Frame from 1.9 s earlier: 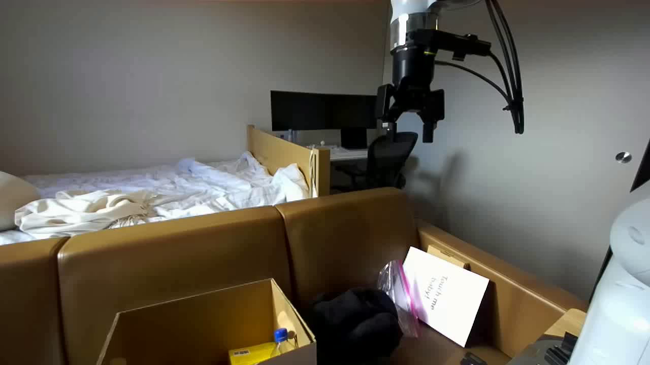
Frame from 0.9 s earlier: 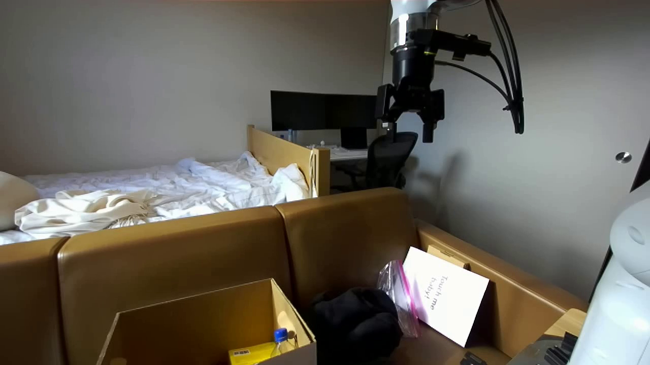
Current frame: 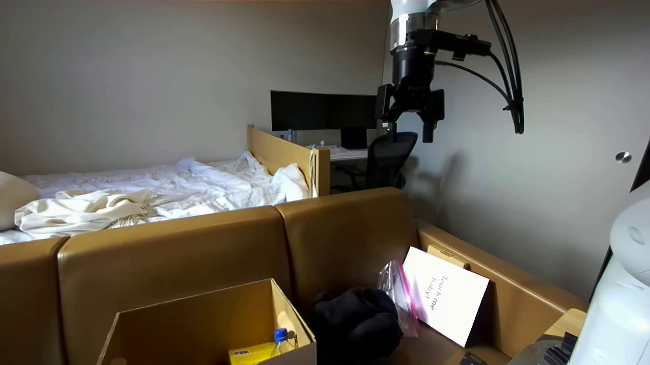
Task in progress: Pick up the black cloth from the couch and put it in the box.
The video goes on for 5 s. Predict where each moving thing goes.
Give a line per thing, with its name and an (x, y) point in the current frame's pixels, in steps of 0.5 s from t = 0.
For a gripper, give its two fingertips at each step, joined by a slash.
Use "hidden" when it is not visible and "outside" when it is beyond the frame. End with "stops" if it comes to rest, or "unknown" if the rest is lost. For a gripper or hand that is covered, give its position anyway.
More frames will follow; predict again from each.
gripper: (427, 143)/(393, 144) (425, 143)/(391, 144) (368, 172)/(333, 172) (372, 219)/(339, 218) (366, 224)/(333, 223) (354, 259)/(327, 248) (327, 300)/(306, 282) (332, 334)/(314, 314) (352, 339)/(333, 320) (353, 343)/(341, 330) (348, 334)/(345, 330)

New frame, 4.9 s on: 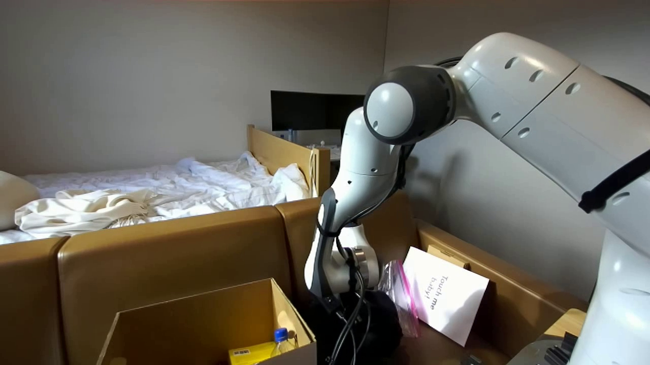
black cloth: (354, 327) (355, 321) (356, 315) (358, 295) (361, 279) (359, 237) (334, 179) (295, 144) (309, 109) (279, 130) (272, 181)
gripper: (349, 335)/(345, 330) (336, 315)/(334, 313) (350, 283)/(347, 281) (365, 225)/(361, 225) (366, 188)/(362, 188) (367, 132)/(363, 133) (323, 86)/(320, 87) (308, 22)/(305, 23) outside outside (267, 72)/(264, 73)

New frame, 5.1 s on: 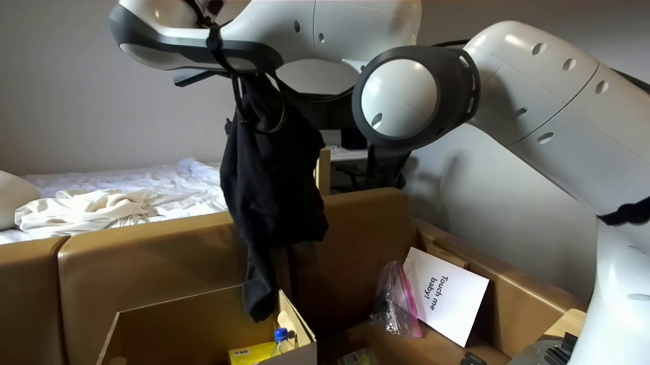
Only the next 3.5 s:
black cloth: (271, 188) (212, 222) (199, 269) (210, 296) (222, 319) (229, 327) stops
gripper: (260, 79)/(257, 80) (215, 103)/(211, 104) (200, 159)/(196, 160) (212, 207)/(208, 208) (246, 295)/(243, 297) (244, 331)/(240, 333) (232, 249)/(214, 253) (226, 153)/(192, 156)

